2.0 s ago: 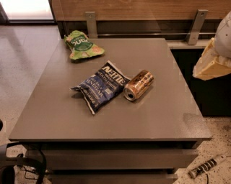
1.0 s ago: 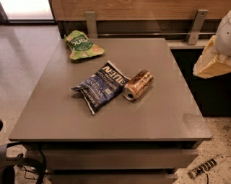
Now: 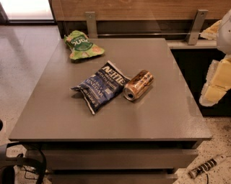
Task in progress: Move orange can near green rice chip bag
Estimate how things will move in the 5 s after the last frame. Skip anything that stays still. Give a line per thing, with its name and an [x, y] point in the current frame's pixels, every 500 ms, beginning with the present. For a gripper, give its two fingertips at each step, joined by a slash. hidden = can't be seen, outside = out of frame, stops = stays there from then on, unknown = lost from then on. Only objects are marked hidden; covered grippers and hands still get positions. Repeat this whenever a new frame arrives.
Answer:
robot gripper: [201, 35]/[204, 104] [191, 23]/[203, 88] [174, 15]/[200, 74] [156, 17]/[190, 73] [142, 25]/[178, 79] [133, 30]/[170, 81] [123, 35]/[162, 83] [115, 44]/[155, 89] [113, 54]/[153, 96] [119, 57]/[157, 95] [121, 60]/[159, 96]

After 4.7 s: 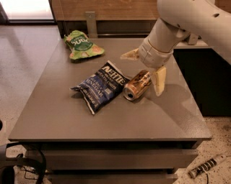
orange can: [139, 85] [139, 85] [137, 85] [136, 84] [136, 84] [138, 83] [148, 77] [158, 70] [163, 62] [158, 53] [148, 43]
robot gripper: [121, 57]/[158, 95] [122, 61]/[159, 97] [127, 68]/[152, 94] [131, 75]/[145, 91] [131, 75]/[145, 91] [133, 74]/[147, 90] [144, 68]/[157, 84] [155, 62]/[167, 77] [161, 54]/[172, 69] [156, 45]/[165, 61] [148, 34]/[155, 51]

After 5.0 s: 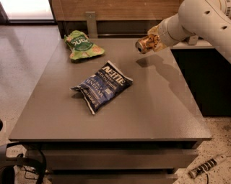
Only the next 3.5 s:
orange can: [148, 43] [135, 39] [127, 39] [123, 42] [118, 44] [115, 46] [113, 48] [111, 49]
robot gripper: [148, 34]/[155, 51] [134, 29]/[142, 46] [126, 30]/[134, 46] [120, 33]/[129, 49] [115, 37]/[124, 51] [113, 38]/[122, 53] [110, 40]/[119, 54] [109, 41]/[118, 55]

